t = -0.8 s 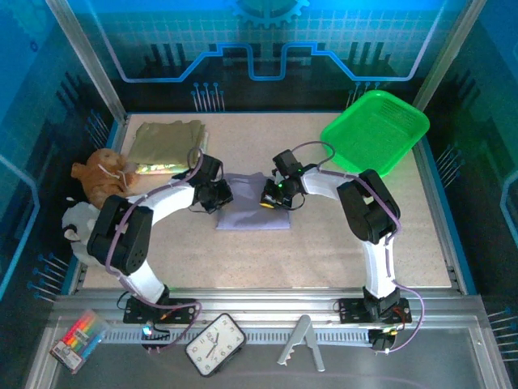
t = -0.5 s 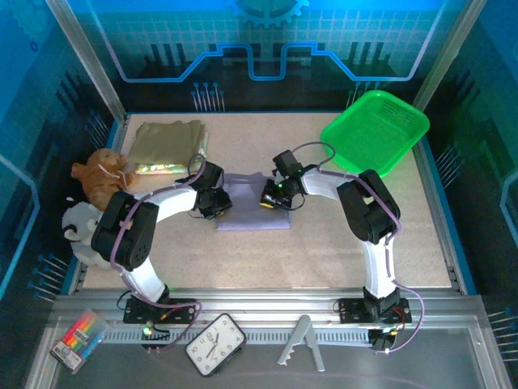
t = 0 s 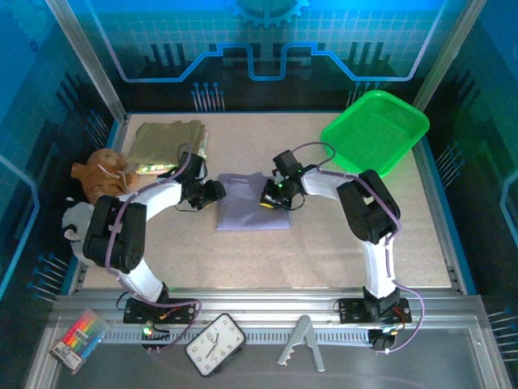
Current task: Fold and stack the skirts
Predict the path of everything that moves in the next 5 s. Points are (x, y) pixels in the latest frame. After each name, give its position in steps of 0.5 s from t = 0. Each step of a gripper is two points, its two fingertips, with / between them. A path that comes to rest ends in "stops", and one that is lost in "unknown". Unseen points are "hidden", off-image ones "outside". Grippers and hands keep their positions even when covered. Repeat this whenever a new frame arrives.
folded purple skirt: (253, 202) (253, 202) (253, 202) (235, 182) (218, 163) (202, 154) (185, 145) (174, 141) (165, 139) stops
robot's left gripper: (211, 202)/(222, 196) (218, 203)/(226, 198) (223, 200)/(223, 200) (213, 168)/(213, 168) (205, 137)/(205, 137) (178, 113)/(179, 113) (163, 124)/(163, 124) (146, 117)/(146, 117) (140, 120)/(140, 120) (102, 116)/(131, 118) (131, 128)/(156, 111)
robot's right gripper: (262, 204)/(263, 205) (262, 204)/(263, 205) (261, 204)/(262, 205) (268, 175)/(291, 186) (303, 177)/(328, 191) (317, 186)/(340, 201) (327, 188)/(351, 204) (328, 187)/(353, 203) (328, 189)/(354, 205) (333, 189)/(359, 206) (346, 184)/(372, 199)

